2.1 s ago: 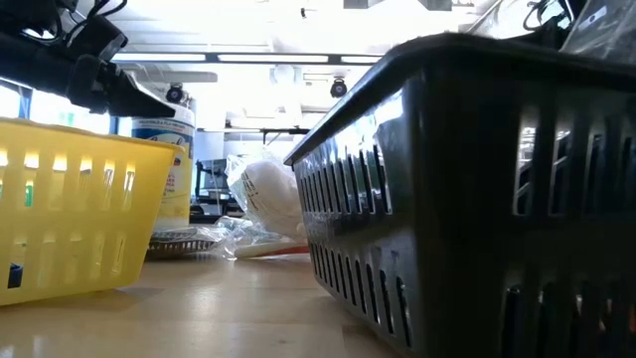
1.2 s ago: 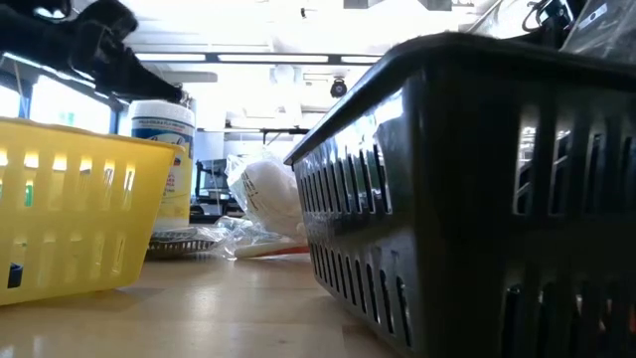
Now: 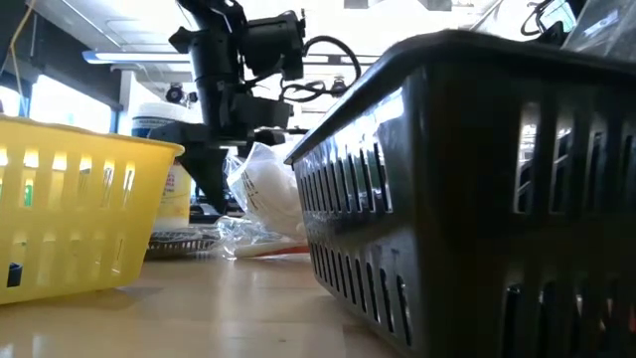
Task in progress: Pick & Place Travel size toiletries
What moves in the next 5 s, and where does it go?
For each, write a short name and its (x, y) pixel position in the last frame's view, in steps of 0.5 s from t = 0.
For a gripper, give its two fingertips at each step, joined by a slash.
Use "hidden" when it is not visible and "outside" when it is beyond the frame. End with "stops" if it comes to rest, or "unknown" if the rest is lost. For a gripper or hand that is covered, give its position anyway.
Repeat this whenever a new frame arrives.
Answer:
toothbrush with light blue cap: hidden hidden hidden hidden (227, 200) (249, 99) (232, 78) (244, 37) hidden hidden hidden
robot's left gripper: (251, 203)/(220, 210) (254, 215)/(221, 222) (245, 235)/(213, 240) (227, 238)/(223, 238) (235, 205)/(227, 205) (241, 116)/(232, 114) (220, 106)/(215, 103) (233, 74)/(230, 71) (265, 48)/(265, 50) (286, 120)/(283, 124) (291, 154)/(286, 157)

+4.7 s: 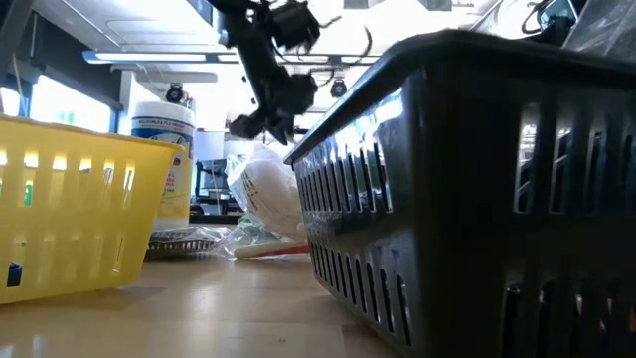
robot's left gripper: (289, 140)/(284, 144) (296, 158)/(291, 161) (299, 176)/(293, 179) (303, 171)/(285, 181) (292, 134)/(269, 152) (228, 88)/(227, 90) (200, 98)/(200, 98) (185, 124)/(185, 124) (185, 132)/(185, 132) (189, 123)/(189, 123) (187, 129)/(187, 129)
robot's right gripper: (480, 81)/(479, 81) (480, 82)/(479, 82) (479, 82)/(479, 82) (480, 82)/(480, 82) (480, 82)/(480, 82) (479, 90)/(478, 90) (476, 87)/(476, 87) (465, 94)/(464, 94) (441, 141)/(441, 141) (407, 160)/(409, 161) (393, 220)/(403, 225)

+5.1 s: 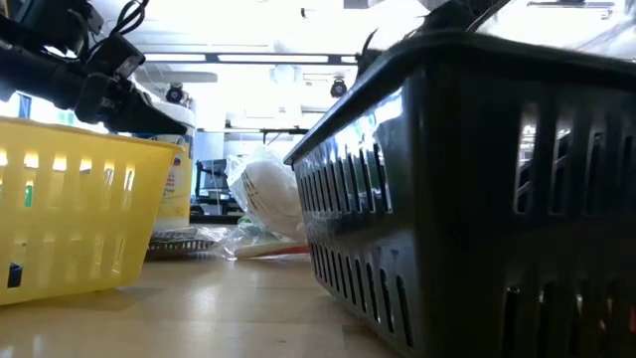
small green bottle: hidden hidden hidden hidden (458, 20) (461, 45) (389, 57) (299, 64) (208, 70) (200, 52) (190, 39)
robot's left gripper: (186, 130)/(186, 130) (186, 130)/(186, 130) (186, 130)/(186, 130) (183, 136)/(183, 136) (185, 131)/(185, 131) (186, 130)/(186, 130) (189, 116)/(189, 116) (181, 81)/(181, 81) (163, 79)/(163, 79) (159, 69)/(159, 69) (170, 44)/(157, 32)
robot's right gripper: (392, 228)/(402, 233) (395, 258)/(403, 257) (368, 240)/(371, 241) (355, 71)/(354, 83) (442, 23)/(435, 38) (458, 67)/(452, 80) (384, 68)/(383, 81) (276, 68)/(277, 76) (192, 71)/(196, 74) (187, 42)/(188, 52) (183, 39)/(184, 50)

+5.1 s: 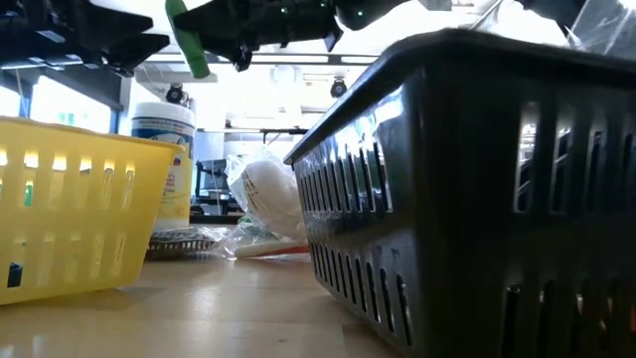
small green bottle: (187, 37) (177, 35) (178, 37) (178, 37) (179, 36) (179, 35) (178, 40) (179, 51) (175, 44) (154, 53) (102, 95)
robot's left gripper: (171, 42)/(155, 26) (187, 36)/(165, 12) (198, 34)/(177, 9) (193, 26)/(184, 15) (193, 25)/(183, 13) (190, 23)/(181, 11) (187, 27)/(177, 16) (190, 41)/(182, 31) (189, 33)/(180, 18) (169, 57)/(174, 43) (143, 110)/(155, 99)
robot's right gripper: (182, 36)/(183, 47) (168, 31)/(171, 39) (170, 35)/(173, 43) (171, 37)/(175, 44) (172, 35)/(178, 49) (196, 43)/(197, 62) outside outside (469, 42)/(468, 43) (467, 88)/(467, 88) (472, 86)/(472, 86)

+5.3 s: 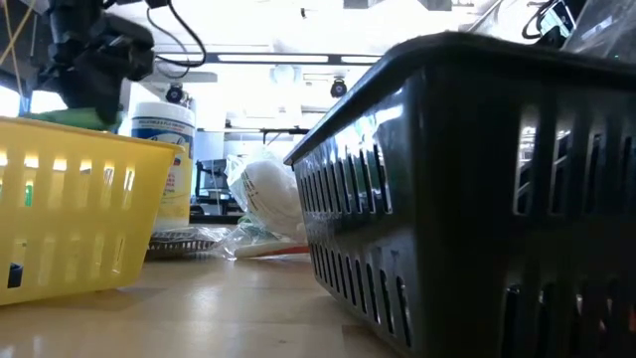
small green bottle: (72, 120) (69, 145) (66, 169) hidden hidden hidden hidden hidden hidden hidden hidden
robot's left gripper: (96, 132)/(110, 125) (81, 174)/(97, 170) (79, 178)/(94, 174) (80, 175)/(103, 165) (163, 31)/(162, 28) (170, 17)/(170, 17) (170, 63)/(170, 63) (164, 96)/(164, 96) (165, 90)/(165, 90) (165, 91)/(165, 91) (164, 96)/(164, 96)
robot's right gripper: (472, 91)/(472, 91) (472, 93)/(472, 93) (472, 93)/(472, 93) (472, 91)/(472, 92) (472, 94)/(472, 94) (469, 95)/(469, 96) (469, 91)/(469, 91) (466, 112)/(465, 113) (409, 114)/(409, 114) (345, 166)/(337, 169) (324, 242)/(303, 240)

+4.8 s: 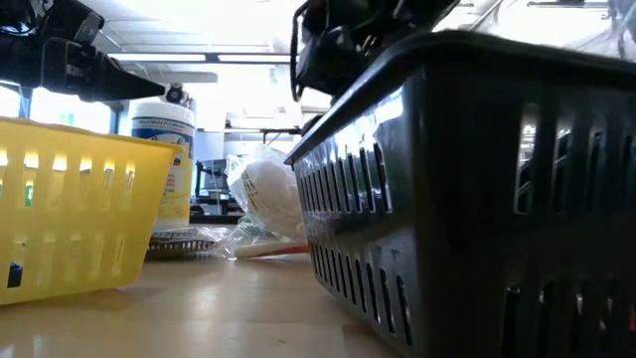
dark razor: hidden hidden hidden hidden hidden hidden hidden hidden hidden (202, 38) (195, 3)
robot's right gripper: (326, 219)/(308, 219) (315, 262)/(296, 256) (322, 288)/(307, 281) (302, 268)/(299, 266) (273, 140)/(273, 140) (282, 203)/(283, 206) (280, 251)/(283, 250) (280, 271)/(281, 270) (271, 197)/(272, 198) (190, 34)/(190, 40) (101, 19)/(104, 29)

